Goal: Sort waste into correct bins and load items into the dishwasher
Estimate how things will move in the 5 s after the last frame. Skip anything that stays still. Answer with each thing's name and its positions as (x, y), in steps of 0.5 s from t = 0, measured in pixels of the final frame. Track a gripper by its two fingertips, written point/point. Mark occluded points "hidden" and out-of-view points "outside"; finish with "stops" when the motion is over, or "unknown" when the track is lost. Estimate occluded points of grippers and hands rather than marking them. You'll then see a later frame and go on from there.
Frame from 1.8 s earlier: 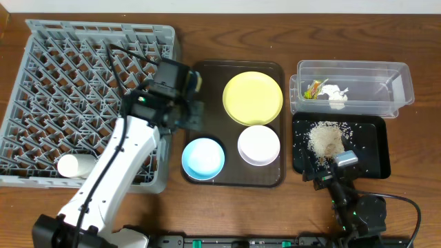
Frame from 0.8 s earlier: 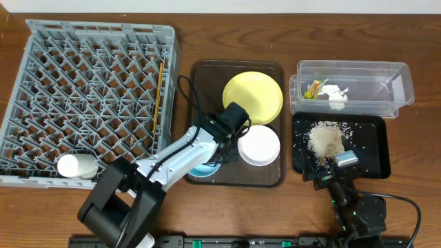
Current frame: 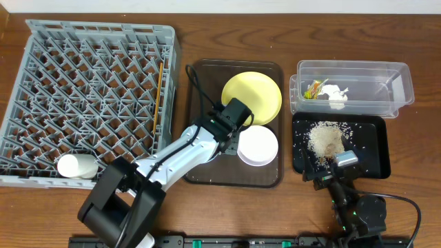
pinkish white bowl: (257, 145) (261, 147) (261, 147) (252, 132) (185, 101) hidden hidden (118, 87) (127, 91) (140, 96) (142, 114)
left gripper: (234, 150)/(218, 146) (247, 140)/(233, 143) (254, 145)/(241, 148) (241, 132)/(232, 136) (179, 110)/(173, 113) (126, 95)/(122, 97) (112, 90)/(109, 93) (105, 86)/(103, 90) (114, 89)/(112, 94) (131, 96)/(127, 100) (149, 113)/(139, 114)

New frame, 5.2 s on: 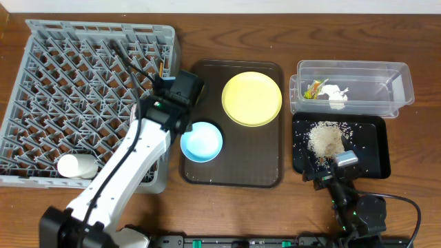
light blue bowl: (201, 142) (201, 142) (227, 147) (230, 147) (230, 147) (238, 150) (192, 138) (138, 118) (85, 99) (92, 99) (98, 100)
left gripper: (156, 121)/(143, 120) (210, 140)/(195, 139) (249, 156)/(236, 156) (225, 147)/(210, 149) (221, 149)/(210, 156) (225, 149)/(218, 156) (181, 136)/(176, 142) (127, 118)/(123, 124) (73, 101)/(70, 105) (79, 101)/(76, 105) (84, 101)/(81, 106)

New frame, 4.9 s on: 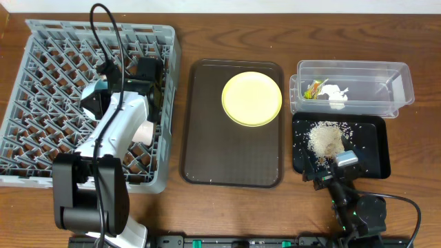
pinkish white bowl: (142, 124) (142, 124) hidden (150, 122) hidden hidden (147, 115) stops
light blue bowl: (97, 100) (101, 101) (132, 102) hidden (185, 122) (215, 127) (213, 124) (225, 130) (228, 139) (189, 109) (125, 85)
left gripper: (83, 101)/(81, 105) (87, 103)/(84, 107) (123, 101)/(119, 106) (149, 111)/(141, 113) (187, 114)/(176, 116) (208, 117)/(196, 120) (206, 126)/(193, 128) (215, 129)/(206, 135) (217, 138)/(211, 144) (180, 118)/(173, 123) (114, 94)/(109, 98)

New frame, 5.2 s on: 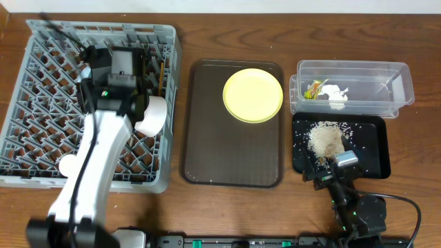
light blue bowl: (95, 84) (98, 90) (112, 95) (123, 105) (128, 115) stops
yellow plate: (253, 96) (253, 96) (253, 96) (253, 96) (253, 96) (253, 96) (262, 106) (244, 86) (180, 73) (100, 95) (71, 100)
left gripper: (83, 87)/(79, 92) (86, 87)/(83, 92) (98, 93)/(95, 98) (134, 107)/(128, 110) (207, 114)/(197, 116) (229, 109)/(224, 115) (239, 109)/(237, 114) (215, 85)/(213, 89) (151, 82)/(148, 85) (75, 115)/(73, 119) (53, 118)/(50, 122)

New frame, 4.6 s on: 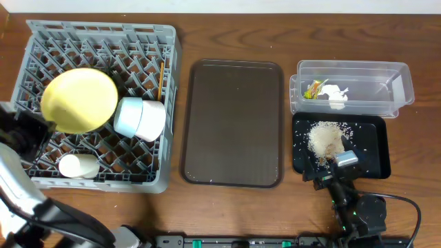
yellow plate: (79, 101) (68, 100) (62, 105) (65, 114) (65, 114) (64, 114) (66, 105) (68, 100) (71, 93) (76, 86) (73, 88)
left gripper: (55, 124)/(52, 128) (53, 116)/(49, 120) (55, 110)/(51, 115) (60, 109)/(55, 114) (56, 114)/(51, 119) (45, 123)/(42, 127) (45, 124)/(42, 129) (48, 116)/(45, 120) (53, 107)/(50, 112) (68, 99)/(64, 103) (77, 98)/(71, 102)

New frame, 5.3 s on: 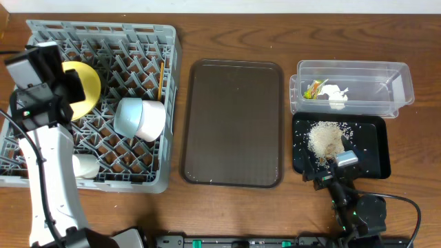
yellow plate: (68, 91) (68, 91) (69, 89) (72, 87) (71, 86) (73, 88) (83, 84) (88, 79) (95, 80) hidden (92, 90)
left gripper: (84, 97)/(76, 101) (56, 104)/(50, 110) (57, 106)/(52, 111) (53, 105)/(49, 109) (55, 104)/(52, 108) (70, 100)/(65, 104) (91, 97)/(86, 101) (99, 95)/(94, 99) (106, 94)/(99, 98) (128, 101)/(111, 104) (140, 131)/(124, 136)

